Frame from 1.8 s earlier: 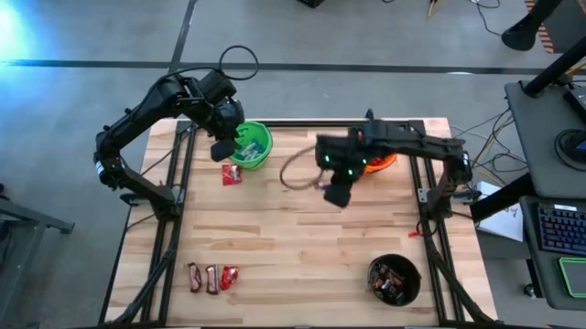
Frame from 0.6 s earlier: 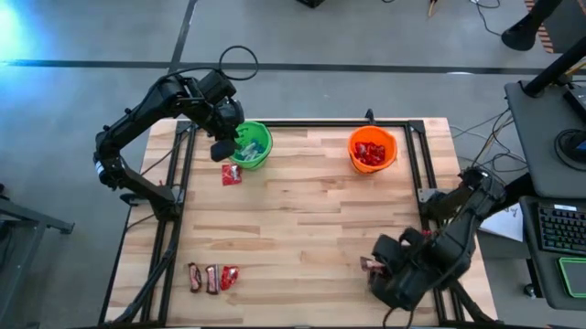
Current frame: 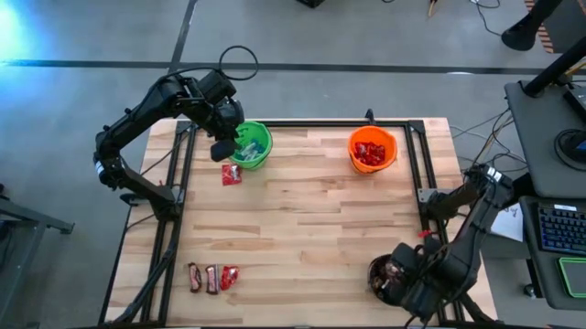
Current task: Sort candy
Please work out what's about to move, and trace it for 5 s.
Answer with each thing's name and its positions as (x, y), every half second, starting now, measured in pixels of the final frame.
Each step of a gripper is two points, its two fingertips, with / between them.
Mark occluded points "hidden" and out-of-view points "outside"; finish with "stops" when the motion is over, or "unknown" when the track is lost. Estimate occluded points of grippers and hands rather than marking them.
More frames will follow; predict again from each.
brown candy bar: (393, 271) (392, 276) (392, 278) stops
robot's left gripper: (238, 139)/(240, 148) (238, 139)/(240, 148) (238, 139)/(240, 148) (234, 148)/(235, 154) (214, 177)/(216, 184) (209, 205)/(216, 212) (214, 228)/(223, 235) (221, 260)/(231, 270) (222, 275)/(233, 286) stops
robot's right gripper: (411, 275)/(411, 275) (407, 280)/(408, 279) (402, 282)/(408, 273) (378, 259)/(384, 251) (369, 229)/(376, 220) (368, 210)/(373, 201) (369, 195)/(373, 185) (370, 187)/(374, 178) stops

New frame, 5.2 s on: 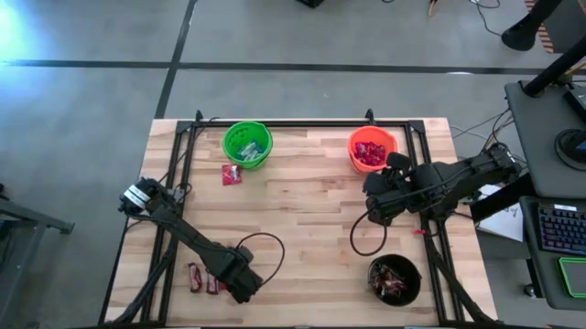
red candy packet: (229, 277) (229, 279) hidden hidden hidden (271, 200) (279, 192) (288, 184) (297, 175) (302, 174) (306, 175)
robot's left gripper: (225, 277)/(230, 283) (229, 283)/(229, 283) (233, 286)/(233, 286) (240, 269)/(240, 269) (248, 238)/(248, 238) (265, 210)/(265, 210) (276, 184)/(276, 184) (287, 177)/(287, 177) (295, 174)/(295, 174) (302, 176)/(302, 176) (304, 176)/(304, 176)
robot's right gripper: (372, 191)/(375, 181) (372, 191)/(375, 181) (372, 191)/(375, 181) (373, 191)/(375, 181) (374, 194)/(377, 184) (366, 200)/(368, 191) (335, 189)/(340, 179) (327, 181)/(333, 168) (312, 189)/(317, 175) (309, 178)/(314, 165) (307, 177)/(312, 164)

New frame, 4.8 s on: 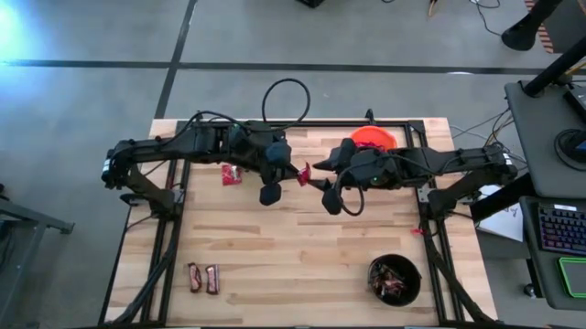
red candy packet: (304, 175) (308, 175) (308, 174) (308, 173) (329, 161) (342, 154) hidden (370, 154) stops
robot's left gripper: (302, 176)/(302, 176) (306, 176)/(306, 176) (306, 175)/(306, 175) (305, 171)/(305, 172) (299, 168)/(299, 174) (266, 176)/(266, 183) (254, 179)/(254, 186) (251, 179)/(251, 186) (247, 180)/(247, 187) stops
robot's right gripper: (308, 180)/(313, 167) (307, 178)/(312, 165) (309, 172)/(309, 172) (310, 171)/(310, 171) (322, 164)/(322, 164) (352, 145)/(352, 145) (367, 137)/(367, 137) (375, 144)/(375, 144) (375, 149)/(376, 149) (375, 143)/(375, 143) (372, 146)/(372, 146)

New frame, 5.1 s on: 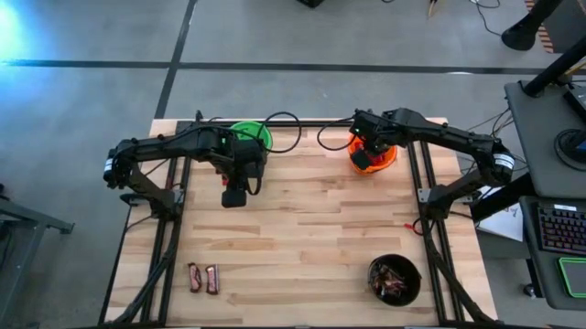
robot's left gripper: (246, 180)/(245, 187) (239, 181)/(240, 188) (240, 181)/(241, 187) (240, 181)/(241, 187) (240, 181)/(241, 187) (239, 181)/(240, 188) (240, 181)/(240, 188) (240, 181)/(240, 187) (239, 181)/(240, 188) (232, 180)/(233, 187) (213, 210)/(214, 216)
robot's right gripper: (370, 148)/(370, 148) (370, 147)/(371, 147) (372, 142)/(373, 140) (371, 144)/(372, 143) (369, 159)/(370, 157) (365, 146)/(367, 145) (361, 134)/(363, 133) (361, 134)/(363, 133) (358, 147)/(362, 141) (340, 163)/(344, 155) (334, 171)/(337, 162)

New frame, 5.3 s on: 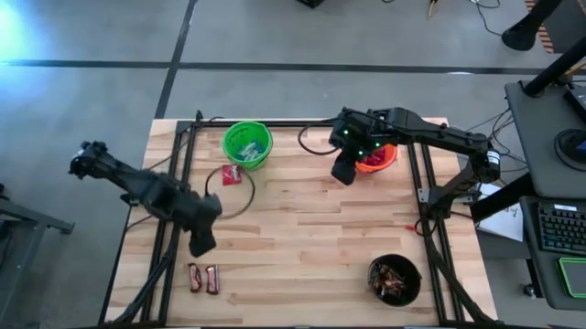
robot's left gripper: (209, 231)/(211, 237) (205, 250)/(207, 256) (203, 258)/(209, 262) (207, 274)/(217, 277) (211, 280)/(221, 284) (207, 276)/(217, 279) (208, 281)/(218, 284) (211, 285)/(221, 287) (212, 288)/(216, 288) (218, 288)/(218, 288) (226, 288)/(226, 288)
robot's right gripper: (334, 169)/(338, 160) (343, 172)/(348, 163) (348, 173)/(351, 163) (349, 173)/(351, 163) (350, 174)/(352, 164) (351, 174)/(353, 164) (351, 174)/(353, 164) (353, 175)/(355, 165) (354, 174)/(356, 164) (355, 174)/(356, 164) (354, 184)/(354, 174)

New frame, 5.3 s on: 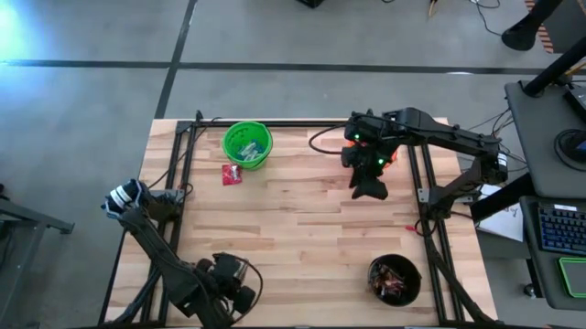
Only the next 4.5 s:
brown candy bar: (237, 272) (245, 260) (250, 245) (254, 227) (255, 217) (258, 214) (260, 208) (265, 207) stops
robot's left gripper: (240, 282)/(240, 282) (247, 271)/(248, 271) (247, 254)/(247, 254) (250, 234)/(250, 234) (250, 224)/(250, 224) (253, 220)/(253, 220) (255, 215)/(255, 215) (262, 211)/(262, 211) (268, 210)/(268, 210) (268, 209)/(268, 209)
robot's right gripper: (353, 198)/(350, 189) (344, 212)/(340, 202) (324, 227)/(319, 216) (294, 222)/(292, 212) (271, 219)/(272, 210) (268, 212)/(271, 204) (269, 209)/(272, 202) (269, 207)/(272, 200) (270, 206)/(273, 201) (274, 205)/(274, 205)

